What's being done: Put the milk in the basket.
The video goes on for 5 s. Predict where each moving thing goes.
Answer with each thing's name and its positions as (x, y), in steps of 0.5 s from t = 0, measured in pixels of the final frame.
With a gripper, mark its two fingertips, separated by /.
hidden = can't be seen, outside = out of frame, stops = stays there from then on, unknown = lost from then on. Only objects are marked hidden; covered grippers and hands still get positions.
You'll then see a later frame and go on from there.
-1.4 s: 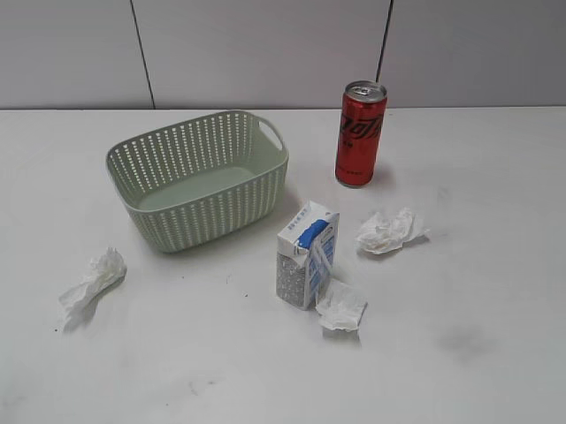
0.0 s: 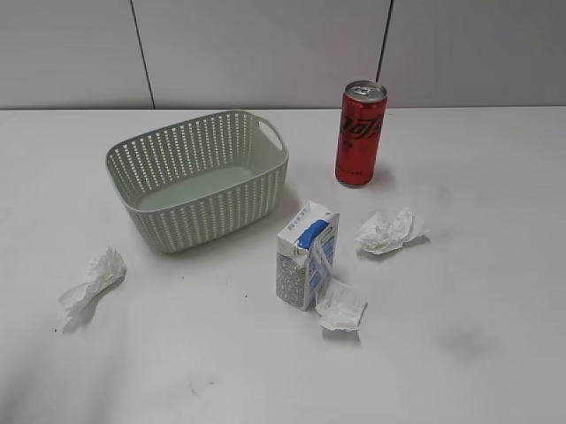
blue and white milk carton: (307, 255) (307, 255) (307, 255) (307, 255) (306, 255) (271, 195) (224, 116) (186, 64) (185, 122) (195, 167) (201, 171)
robot's left gripper: outside (179, 85)/(225, 111) (283, 181)/(327, 217) (294, 216)/(339, 246) (292, 243)/(331, 270) (300, 248)/(321, 262) (308, 148)/(332, 160) (162, 41)/(187, 47) (183, 116)/(206, 120) (196, 166)/(217, 170) (192, 163)/(234, 172)

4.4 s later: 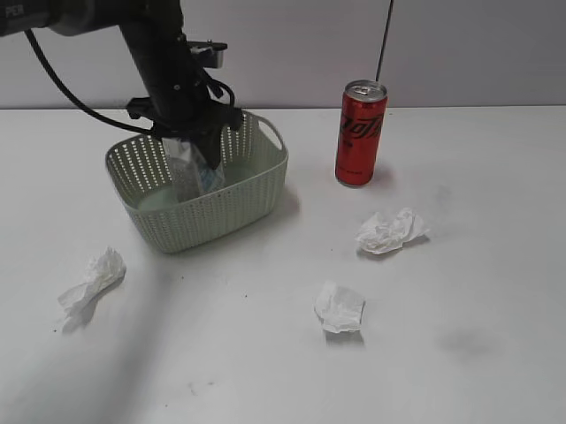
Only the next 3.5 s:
robot's left gripper: (194, 161)/(215, 165) (193, 167)/(235, 176) (146, 32)/(199, 45) outside outside stops

